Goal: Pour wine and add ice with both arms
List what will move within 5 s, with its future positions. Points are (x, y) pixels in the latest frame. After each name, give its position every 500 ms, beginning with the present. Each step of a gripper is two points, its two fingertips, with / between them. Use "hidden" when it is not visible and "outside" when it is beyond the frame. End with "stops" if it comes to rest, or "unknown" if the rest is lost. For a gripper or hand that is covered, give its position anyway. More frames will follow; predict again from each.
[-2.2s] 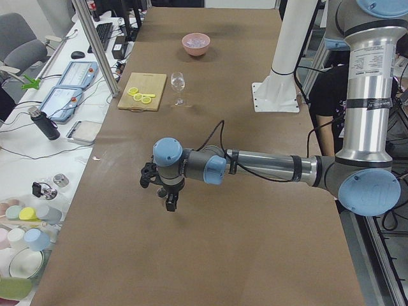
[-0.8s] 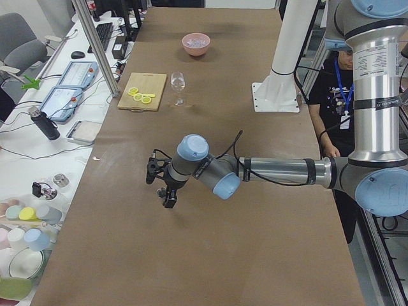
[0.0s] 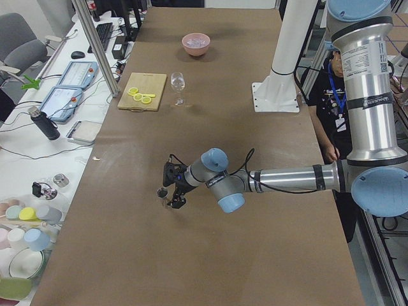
robot's left gripper: (169, 204)/(170, 184) (169, 203)/(169, 183) (170, 207)/(169, 187) (171, 208)/(171, 189) (173, 204)/(173, 186) (173, 207)/(173, 188) (168, 206)/(167, 188) (165, 205)/(166, 187) (166, 208)/(166, 191) (165, 208)/(165, 193) (163, 206)/(163, 192)
robot's right gripper: outside (181, 11)/(184, 7) (182, 30)/(185, 24) (188, 47)/(190, 41) (192, 47)/(194, 42) (196, 46)/(197, 40) (196, 47)/(197, 41) (197, 48)/(198, 43) (198, 50)/(199, 44) stops

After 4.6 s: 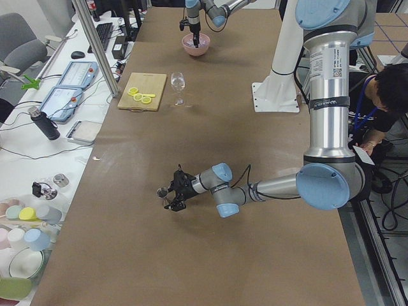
steel jigger: (164, 198) (164, 198) (164, 198) (164, 198) (161, 195) (157, 192) (155, 185) (153, 176) (151, 159) (152, 141) (156, 122)
robot's left gripper: (165, 208)/(165, 193) (163, 206)/(163, 192) (162, 208)/(162, 195) (160, 204)/(160, 198) (157, 201)/(157, 197) (154, 199)/(154, 195) (150, 187)/(151, 182) (149, 175)/(149, 171) (146, 167)/(147, 163) (142, 145)/(143, 141) (148, 121)/(149, 118)

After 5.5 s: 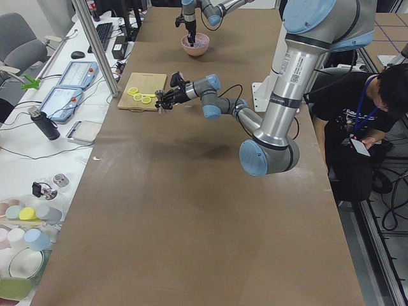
steel jigger: (160, 101) (163, 96) (166, 92) (168, 88) (171, 86) (173, 84) (175, 82) stops
clear ice cube: (192, 45) (192, 45) (192, 45) (191, 44) (189, 40) (186, 36) (183, 32) (179, 28) (176, 23) (172, 19) (170, 17)
robot's left gripper: (156, 106)/(157, 104) (158, 103)/(159, 100) (161, 95)/(162, 93) (164, 93)/(165, 92) (168, 91)/(169, 89) (170, 88)/(170, 86) stops
robot's right gripper: (193, 48)/(195, 44) (193, 48)/(194, 45) (193, 47)/(194, 46) (193, 47)/(194, 45) (191, 44)/(192, 42) (186, 36)/(187, 34) (182, 31)/(182, 30) (180, 28)/(180, 27) (176, 23)/(176, 21) (172, 18)/(172, 17) (170, 18)/(171, 16)

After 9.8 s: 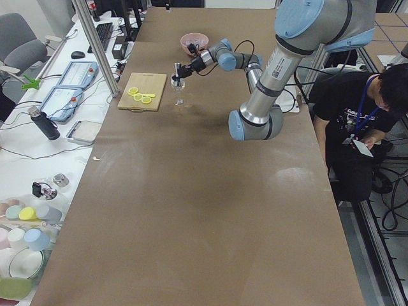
steel jigger: (178, 75) (177, 77) (175, 81) (169, 91) (163, 101) (157, 116) (147, 144) (147, 165) (151, 184) (154, 192) (158, 194)
clear ice cube: (168, 11) (168, 11) (168, 14) (168, 25) (169, 36) (170, 48) (174, 62) (176, 70) (177, 74) (177, 82) (178, 85)
robot's left gripper: (172, 80)/(174, 81) (172, 80)/(174, 80) (171, 84)/(172, 83) (168, 92)/(169, 90) (163, 106)/(164, 103) (151, 120)/(151, 117) (140, 149)/(141, 146) (143, 177)/(143, 173) (150, 195)/(150, 191) (149, 199)/(149, 195) (155, 199)/(155, 195)
robot's right gripper: (168, 12)/(169, 11) (168, 12)/(169, 11) (167, 12)/(168, 11) (164, 18)/(165, 17) (164, 30)/(165, 29) (172, 51)/(173, 49) (174, 66)/(175, 65) (176, 74)/(177, 72) (178, 76)/(179, 74) (177, 75)/(178, 73) (172, 72)/(177, 66)

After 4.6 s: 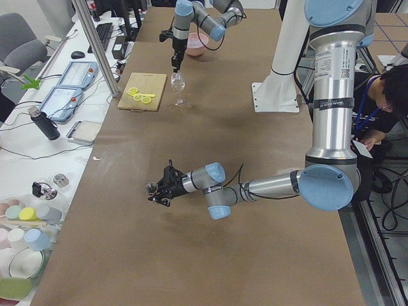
steel jigger: (154, 193) (158, 194) (161, 194) (164, 195) (166, 195) stops
robot's left gripper: (149, 199)/(150, 195) (155, 199)/(155, 195) (159, 199)/(159, 195) (160, 199)/(161, 194) (161, 202)/(163, 190) (167, 208)/(169, 191) (171, 204)/(173, 186) (181, 201)/(182, 183) (187, 203)/(189, 186) (189, 203)/(192, 185) (183, 203)/(187, 184)
robot's right gripper: (176, 75)/(178, 73) (171, 71)/(176, 65) (166, 55)/(171, 49) (162, 34)/(166, 28) (164, 14)/(167, 8) (173, 6)/(174, 0) (183, 5)/outside (190, 7)/(191, 2) (194, 8)/(194, 3) stops

